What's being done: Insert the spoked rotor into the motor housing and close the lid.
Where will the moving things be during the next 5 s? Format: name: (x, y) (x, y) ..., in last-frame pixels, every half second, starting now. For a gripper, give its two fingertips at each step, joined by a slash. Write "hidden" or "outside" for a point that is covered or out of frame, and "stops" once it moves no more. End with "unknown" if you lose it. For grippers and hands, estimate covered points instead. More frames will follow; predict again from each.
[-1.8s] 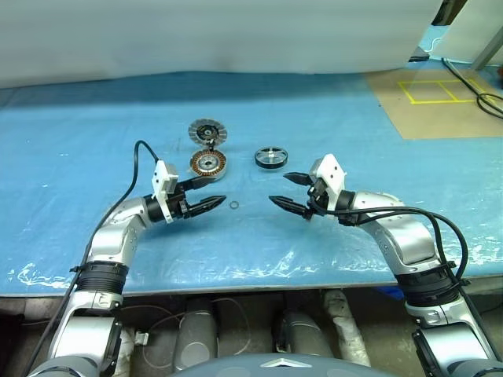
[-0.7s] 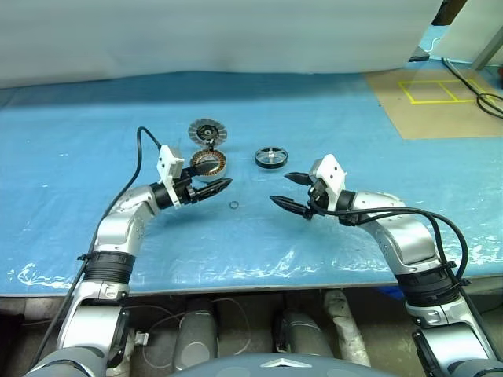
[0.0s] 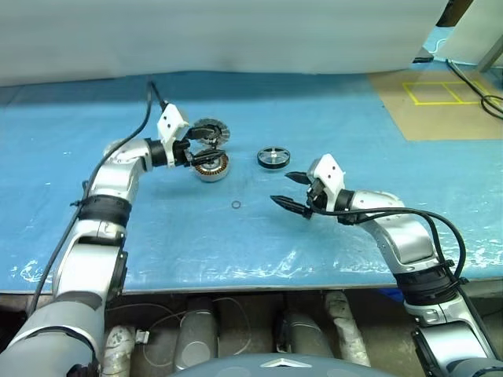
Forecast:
round motor housing with copper coils: (211, 166) (212, 165) (212, 165) (212, 165) (212, 165) (210, 167) (207, 177) (204, 197) (200, 222) (205, 221) (210, 218)
round finned motor lid: (211, 132) (213, 131) (213, 131) (213, 131) (212, 131) (210, 133) (207, 145) (203, 163) (200, 185) (207, 186) (212, 183)
left gripper: (215, 131)/(226, 152) (218, 152)/(219, 177) (216, 157)/(213, 179) (216, 162)/(212, 181) (216, 165)/(213, 183) (213, 167)/(210, 185) (208, 175)/(205, 194) (206, 194)/(203, 213) (206, 221)/(204, 240) (210, 221)/(207, 240) (218, 212)/(214, 243)
right gripper: (284, 174)/(270, 196) (287, 181)/(270, 202) (289, 183)/(272, 203) (291, 184)/(273, 204) (291, 185)/(273, 205) (291, 185)/(273, 206) (290, 185)/(273, 206) (287, 188)/(270, 208) (281, 192)/(265, 213) stops

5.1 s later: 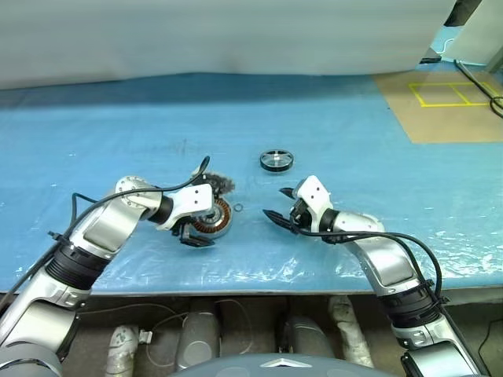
round finned motor lid: (213, 183) (206, 181) (201, 179) (200, 178) (199, 177) (198, 177) (197, 177) (198, 177) stops
small metal ring washer: (238, 207) (235, 207) (233, 207) (232, 207) (232, 203) (231, 196) (231, 188) (205, 207) (205, 209) (204, 207) (205, 204)
spoked rotor with black rim: (277, 160) (272, 159) (269, 159) stops
left gripper: (219, 210)/(215, 243) (195, 227)/(187, 264) (183, 231)/(176, 268) (181, 224)/(182, 256) (182, 214)/(189, 242) (182, 210)/(191, 238) (182, 207)/(194, 233) (174, 217)/(187, 243) (171, 221)/(184, 247) stops
right gripper: (278, 190)/(263, 210) (275, 190)/(259, 210) (261, 192)/(249, 216) (242, 192)/(232, 216) (233, 189)/(225, 213) (230, 186)/(226, 202) (228, 182)/(226, 192) (203, 203)/(200, 211) (204, 206)/(202, 213) (202, 203)/(200, 211) (202, 200)/(201, 208)

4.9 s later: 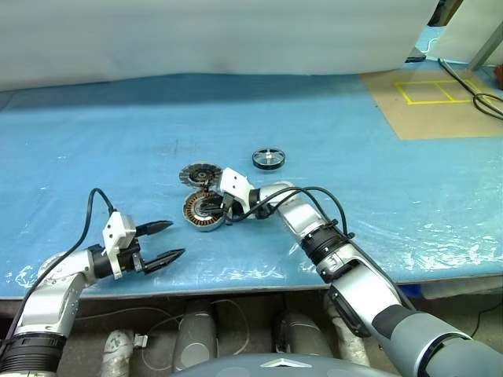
right gripper: (202, 202)/(200, 210) (204, 194)/(203, 203) (200, 200)/(200, 209) (200, 198)/(199, 212) (200, 195)/(197, 215) (200, 184)/(200, 203) (200, 197)/(198, 203) (197, 207)/(196, 211) (197, 195)/(197, 199) (198, 205)/(197, 209) (200, 208)/(199, 212)

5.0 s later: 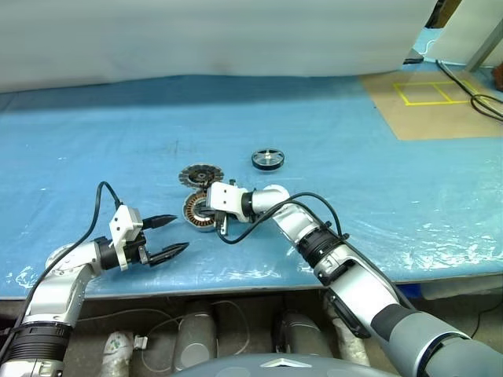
left gripper: (178, 217)/(189, 243) (179, 217)/(190, 243) (180, 217)/(191, 243) (180, 217)/(192, 243) (181, 217)/(193, 243) (182, 217)/(194, 243) (183, 217)/(194, 243) (184, 215)/(196, 242) (185, 214)/(196, 241) (184, 204)/(197, 232) (184, 194)/(197, 223)
right gripper: (200, 208)/(199, 212) (200, 205)/(199, 209) (200, 202)/(199, 206) (199, 203)/(198, 208) (199, 205)/(198, 209) (198, 205)/(197, 209) (197, 207)/(197, 211) (202, 201)/(201, 205) (205, 191)/(205, 195) (233, 172)/(229, 178) (260, 152)/(253, 162)

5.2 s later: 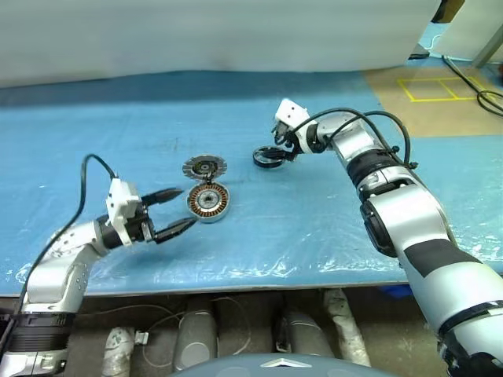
spoked rotor with black rim: (269, 157) (266, 156) (268, 159) (268, 159) (267, 159) (269, 158) (269, 161) (261, 167) (250, 176) (222, 185) (209, 193)
left gripper: (184, 190)/(197, 219) (207, 176)/(220, 207) (205, 181)/(219, 210) (204, 184)/(216, 214) (205, 186)/(216, 218) (206, 187)/(217, 218) (206, 188)/(217, 219) (205, 188)/(217, 220) (192, 192)/(204, 222) (180, 196)/(193, 225) (179, 197)/(192, 226)
right gripper: (271, 145)/(263, 156) (266, 148)/(261, 157) (266, 156)/(262, 163) (266, 158)/(263, 165) (266, 157)/(263, 165) (267, 158)/(264, 165) (267, 160)/(264, 167) (262, 164)/(259, 171) (253, 168)/(250, 180) (227, 177)/(223, 188) (212, 185)/(208, 196)

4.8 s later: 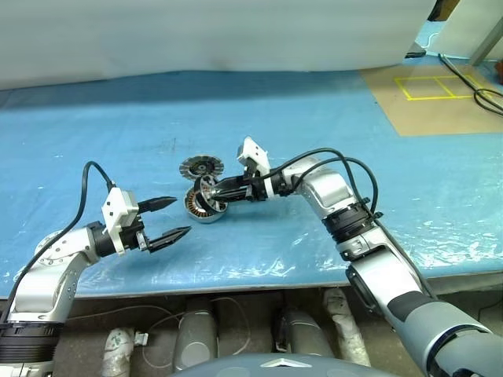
spoked rotor with black rim: (210, 194) (207, 192) (208, 191) (207, 193) (205, 197) (205, 199) stops
left gripper: (178, 199)/(192, 227) (180, 196)/(193, 225) (182, 197)/(196, 226) (183, 197)/(197, 226) (184, 196)/(197, 225) (181, 194)/(194, 222) (179, 192)/(193, 220) (178, 192)/(192, 220) (175, 189)/(189, 216) (172, 186)/(186, 211) (172, 184)/(186, 209)
right gripper: (214, 186)/(210, 196) (209, 184)/(205, 195) (211, 183)/(207, 194) (209, 183)/(206, 195) (205, 184)/(202, 196) (198, 186)/(196, 193) (196, 189)/(194, 194) (196, 192)/(195, 197) (200, 190)/(199, 194) (228, 168)/(228, 173) (216, 154)/(216, 158)

